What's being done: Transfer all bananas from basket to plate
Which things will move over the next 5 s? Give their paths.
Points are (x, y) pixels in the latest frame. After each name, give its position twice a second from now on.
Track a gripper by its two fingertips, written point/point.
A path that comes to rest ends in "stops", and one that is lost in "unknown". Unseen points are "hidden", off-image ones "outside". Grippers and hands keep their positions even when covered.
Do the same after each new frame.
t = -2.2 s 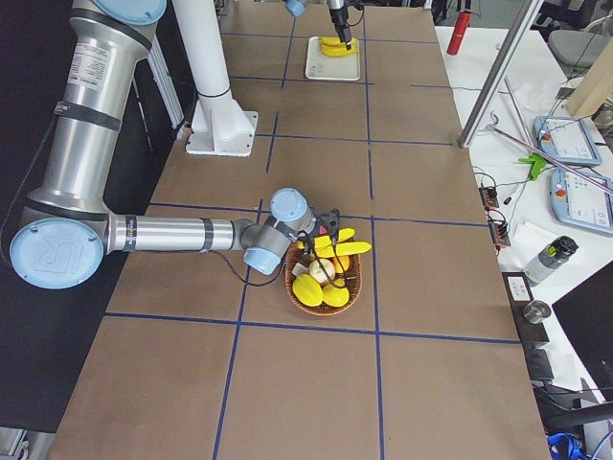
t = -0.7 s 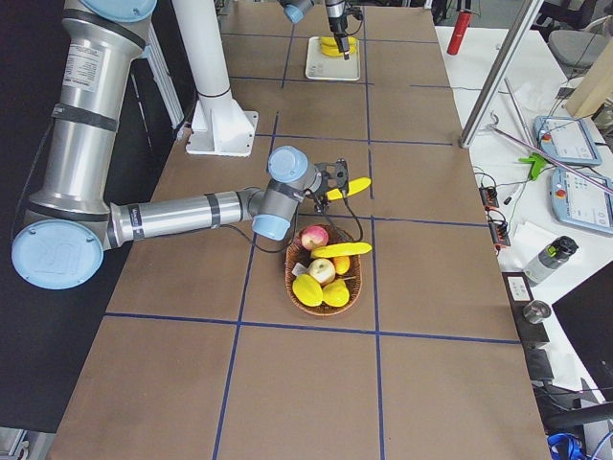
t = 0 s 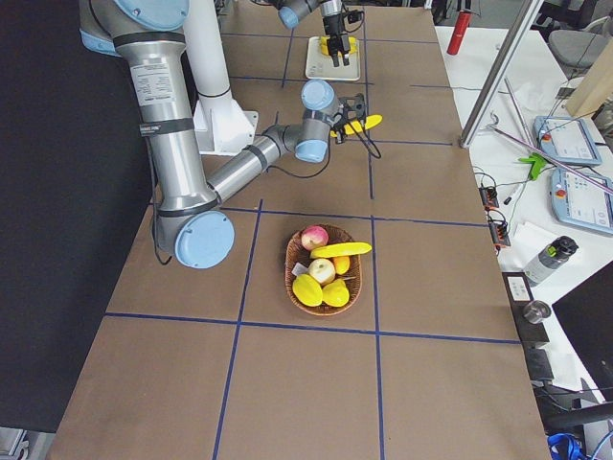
yellow banana: (358, 126) (352, 111) (346, 97) (341, 85) (340, 85) (343, 80) (350, 71) (350, 64) (346, 58) (343, 52) (341, 53)
robot's left gripper: (340, 66)/(349, 65) (339, 72)/(350, 69) (343, 79)/(354, 75) (339, 84)/(349, 82) (342, 87)/(346, 86) (344, 86)/(348, 85) (355, 80)/(358, 81) (355, 56)/(357, 58) (346, 50)/(348, 54) stops
robot's right gripper: (343, 126)/(344, 136) (333, 96)/(334, 105) (325, 87)/(326, 97) (323, 86)/(324, 96) (321, 85)/(322, 97) (316, 76)/(319, 99) (309, 71)/(312, 96) (311, 79)/(313, 103) (313, 82)/(316, 106) (315, 85)/(317, 109) (318, 90)/(320, 114)

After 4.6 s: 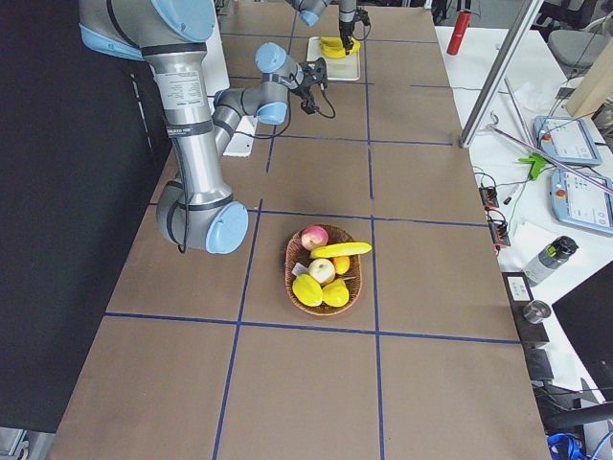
yellow banana: (341, 249) (341, 249) (341, 249) (341, 249) (341, 249) (341, 249) (341, 249) (346, 228) (356, 183) (354, 145) (343, 115)
robot's left gripper: (347, 51)/(349, 54) (349, 47)/(353, 56) (351, 46)/(357, 53) (345, 57)/(352, 62) (341, 64)/(348, 69) (341, 65)/(348, 70) (341, 65)/(348, 70) (341, 65)/(348, 70) (342, 65)/(348, 71) (345, 66)/(353, 68) (346, 66)/(354, 62)
robot's right gripper: (315, 85)/(317, 109) (320, 95)/(322, 119) (327, 140)/(330, 165) (331, 204)/(337, 231) (329, 236)/(335, 263) (328, 239)/(335, 265) (329, 245)/(333, 258) (332, 230)/(335, 240) (339, 185)/(343, 195) (346, 128)/(348, 138) (328, 96)/(329, 105)

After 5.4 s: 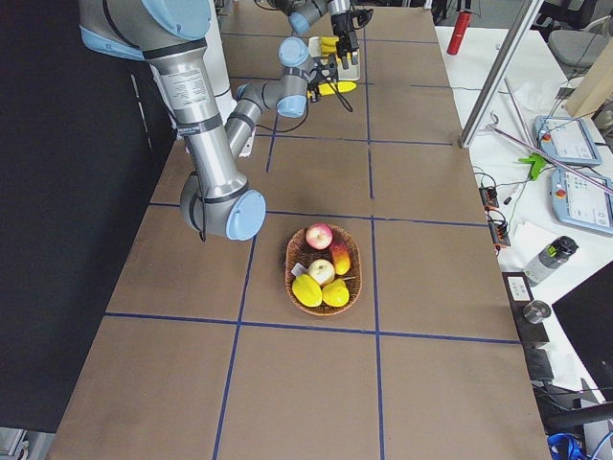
yellow banana: (334, 88) (331, 86) (329, 83) (329, 83) (335, 82) (351, 79) (355, 66) (351, 56) (345, 56) (343, 59) (340, 62)
robot's left gripper: (349, 69)/(357, 64) (338, 79)/(346, 75) (331, 86)/(337, 83) (331, 89)/(333, 88) (333, 88)/(336, 87) (358, 84)/(361, 84) (367, 65)/(370, 67) (354, 56)/(357, 59) (350, 57)/(353, 60) (345, 59)/(350, 66) (346, 53)/(353, 63)
robot's right gripper: (318, 87)/(319, 96) (312, 83)/(314, 92) (311, 83)/(313, 92) (311, 82)/(312, 92) (308, 70)/(311, 94) (308, 67)/(311, 91) (310, 68)/(313, 93) (332, 94)/(335, 118) (347, 140)/(355, 161) (352, 158)/(362, 180) (354, 183)/(364, 207)

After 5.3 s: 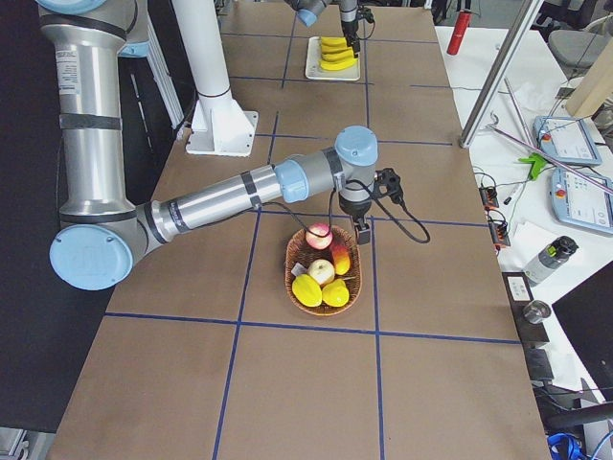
robot's left gripper: (352, 47)/(358, 57) (363, 17)/(365, 28) outside outside outside outside stops
robot's right gripper: (350, 216)/(360, 243) (344, 249)/(355, 279) (342, 261)/(350, 292) (339, 267)/(346, 299) (340, 269)/(346, 301) (339, 274)/(345, 306) (338, 290)/(341, 324) (337, 298)/(335, 334) (332, 302)/(330, 338) stops

